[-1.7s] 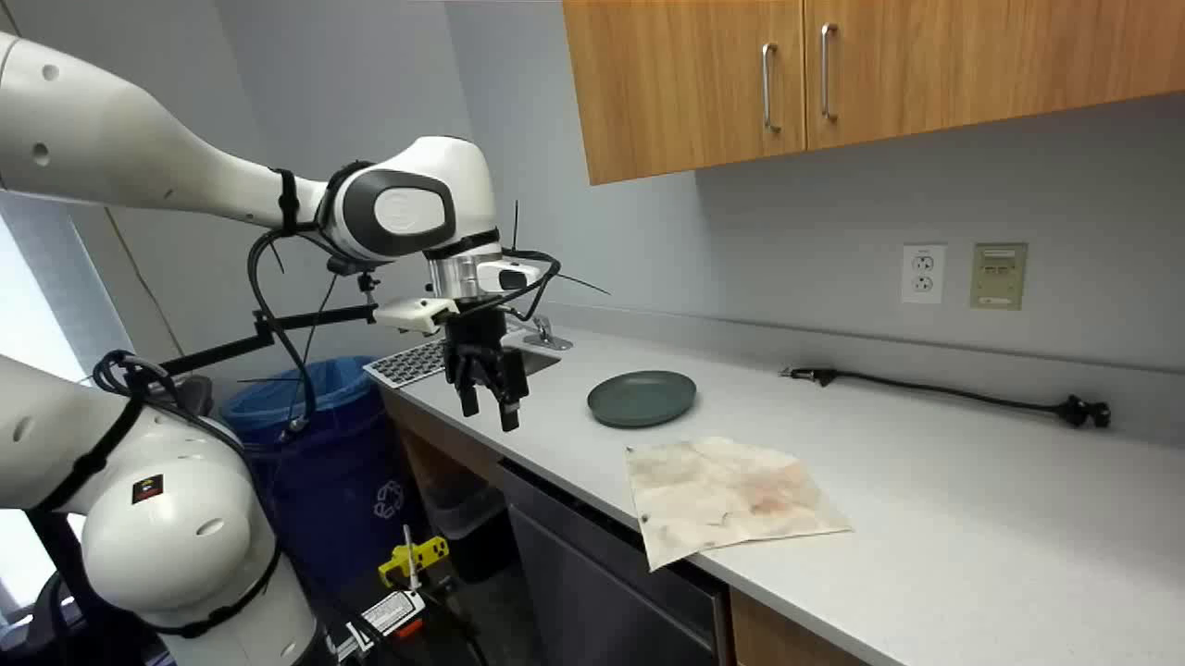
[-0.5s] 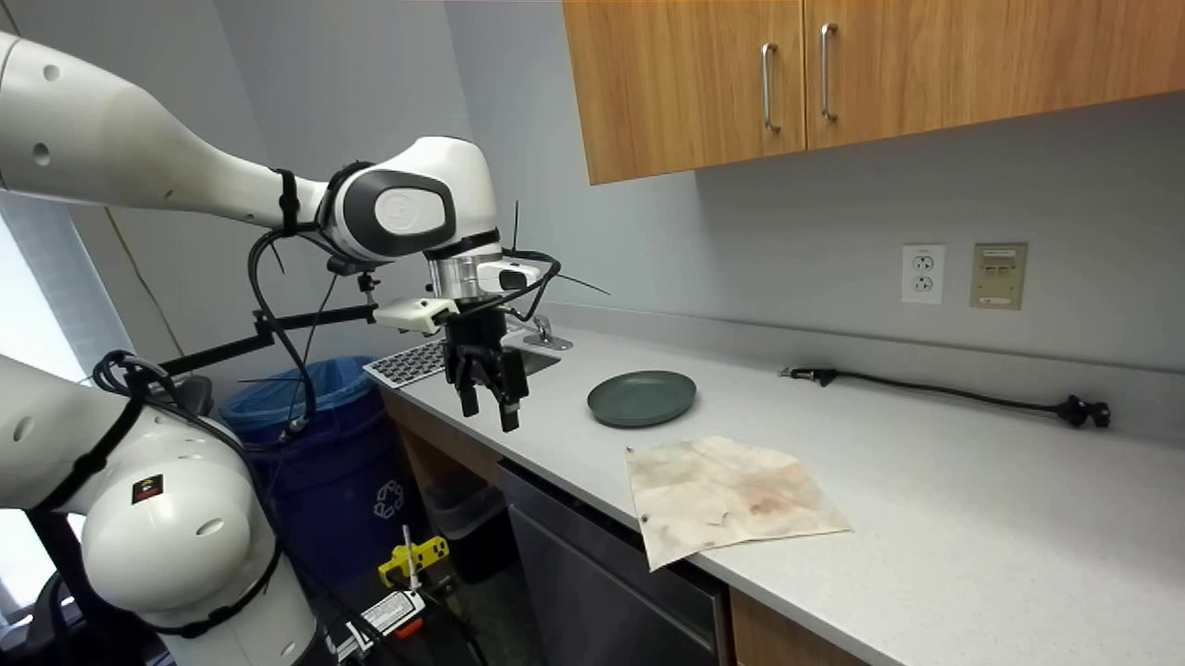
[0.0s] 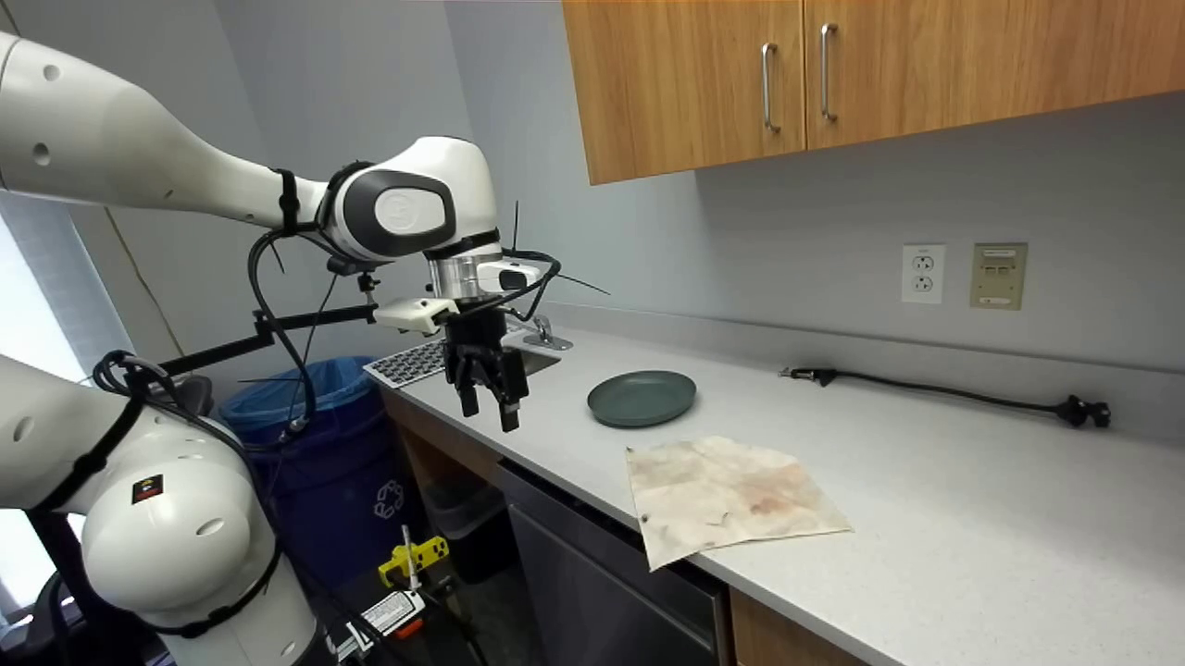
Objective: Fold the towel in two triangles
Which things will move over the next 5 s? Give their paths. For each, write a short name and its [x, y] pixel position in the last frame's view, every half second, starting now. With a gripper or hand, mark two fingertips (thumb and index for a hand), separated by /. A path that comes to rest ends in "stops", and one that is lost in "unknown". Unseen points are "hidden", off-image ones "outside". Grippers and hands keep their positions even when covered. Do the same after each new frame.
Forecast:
gripper: [511, 428]/[475, 415] [511, 428]/[475, 415] [511, 428]/[475, 415] [511, 429]/[475, 416] [511, 430]/[475, 417] [523, 429]/[486, 417] [588, 479]/[551, 463] [603, 490]/[566, 473] [609, 499]/[571, 482] [632, 536]/[593, 513] [659, 571]/[617, 540]

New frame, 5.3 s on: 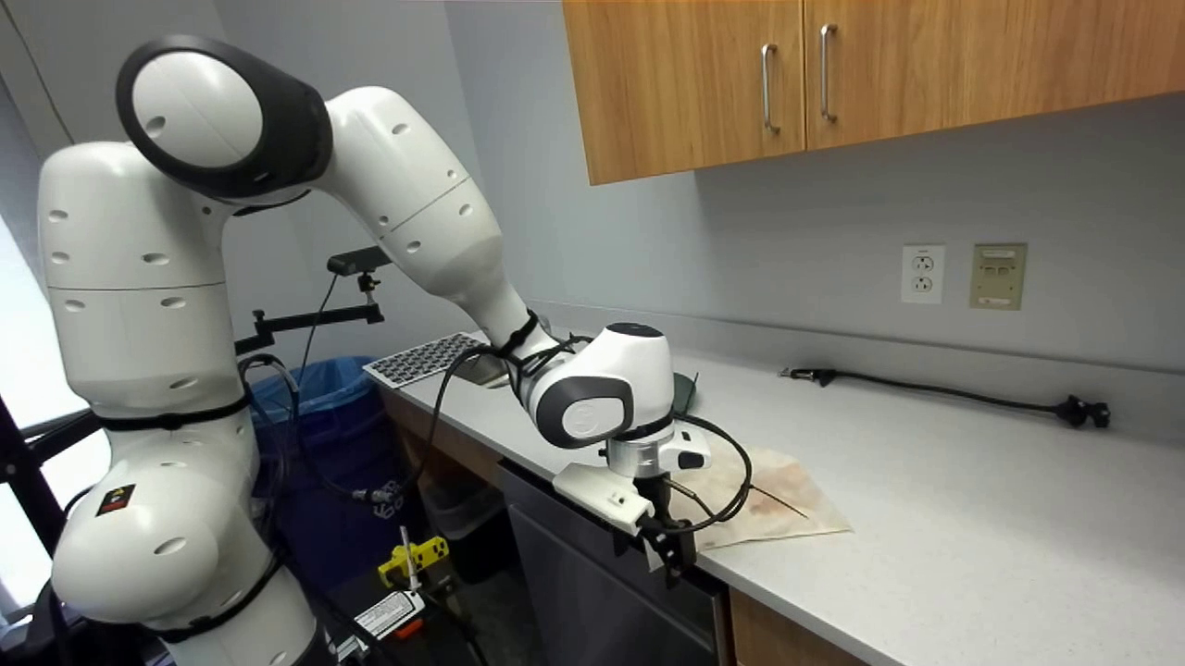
gripper: [670, 584]/[623, 555] [679, 588]/[628, 561] [678, 585]/[629, 556] [678, 582]/[638, 558] [666, 576]/[655, 569] [678, 586]/[655, 572] [686, 584]/[635, 557] [669, 575]/[617, 549] [668, 576]/[617, 546] [713, 584]/[664, 554] [701, 581]/[652, 552]

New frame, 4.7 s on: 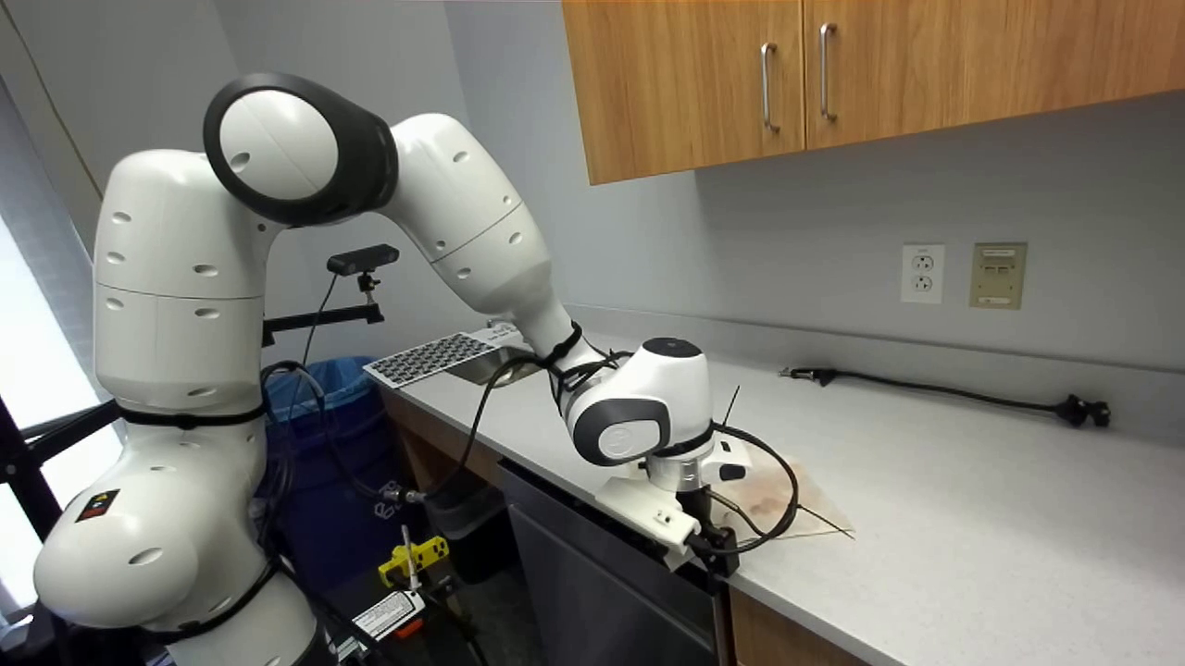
human hand: outside outside outside outside outside outside outside [18, 501]/[52, 488] [40, 498]/[75, 487] [62, 494]/[97, 483] [66, 494]/[99, 482]
gripper: [713, 586]/[664, 557] [694, 578]/[646, 551] [688, 573]/[666, 560] [670, 574]/[669, 573] [688, 586]/[687, 586] [676, 594]/[675, 593] [651, 522]/[650, 522] [661, 478]/[661, 478] [694, 454]/[694, 454] [713, 442]/[713, 441] [724, 437]/[724, 437]

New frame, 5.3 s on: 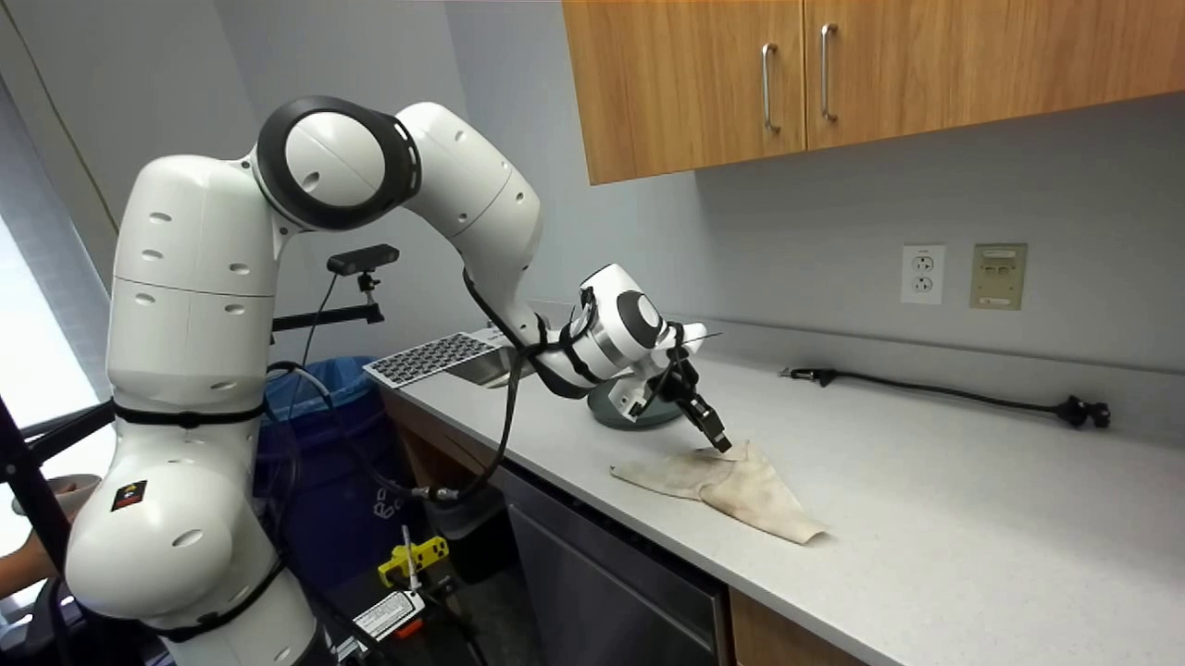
human hand: [65, 496]/[98, 483] [52, 504]/[90, 489] [6, 516]/[30, 527] outside outside outside outside outside outside outside outside
gripper: [725, 447]/[720, 443] [729, 451]/[712, 438] [743, 468]/[721, 451] [744, 477]/[719, 459] [741, 478]/[716, 459] [759, 485]/[735, 464] [789, 515]/[768, 487] [792, 548]/[782, 507] [793, 548]/[787, 505] stops

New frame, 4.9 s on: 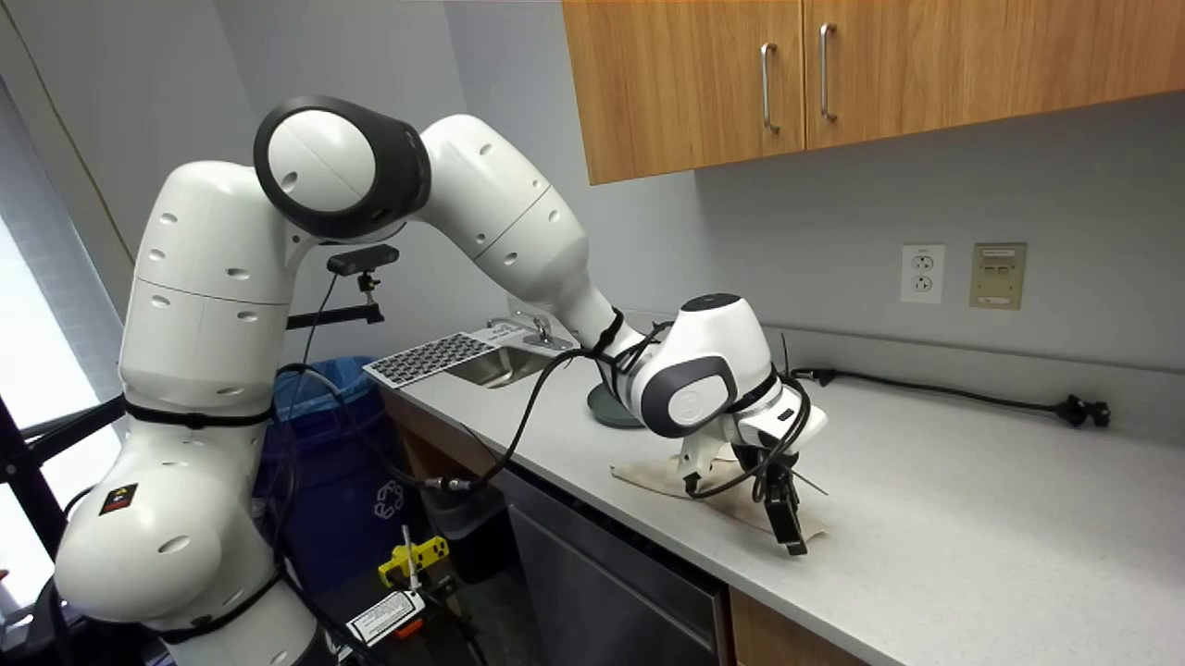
stained beige towel: [724, 488] [724, 488] [724, 488] [724, 488] [723, 485] [719, 482] [713, 480] [707, 476] [696, 475] [682, 476] [674, 477]
gripper: [798, 550]/[791, 505] [800, 552]/[793, 506] [796, 553]/[788, 508] [803, 536]/[796, 505] [805, 521]/[804, 516] [814, 487]/[813, 485] [775, 471]/[774, 470] [718, 451]/[717, 450] [678, 460]/[677, 459] [645, 477]/[644, 477] [635, 470]/[634, 469]

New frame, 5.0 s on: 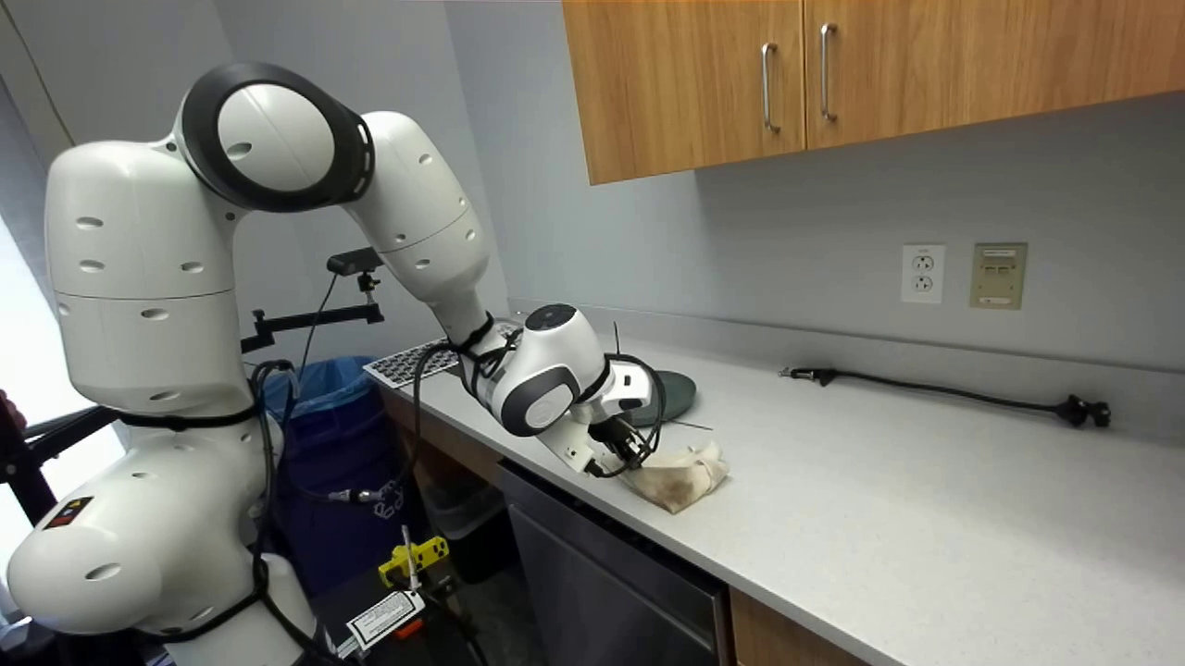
human hand: outside [2, 362]/[19, 382] [4, 355]/[20, 376] [9, 358]/[25, 379] [22, 344]/[30, 382] [7, 336]/[19, 373] [0, 370]/[7, 385] outside outside outside outside
gripper: [635, 470]/[634, 469] [636, 449]/[635, 449] [636, 431]/[635, 431] [618, 435]/[616, 434] [623, 448]/[609, 440] [631, 450]/[598, 433] [633, 438]/[599, 421] [639, 430]/[603, 417] [626, 403]/[588, 396] [613, 382]/[575, 378] [614, 377]/[576, 372]

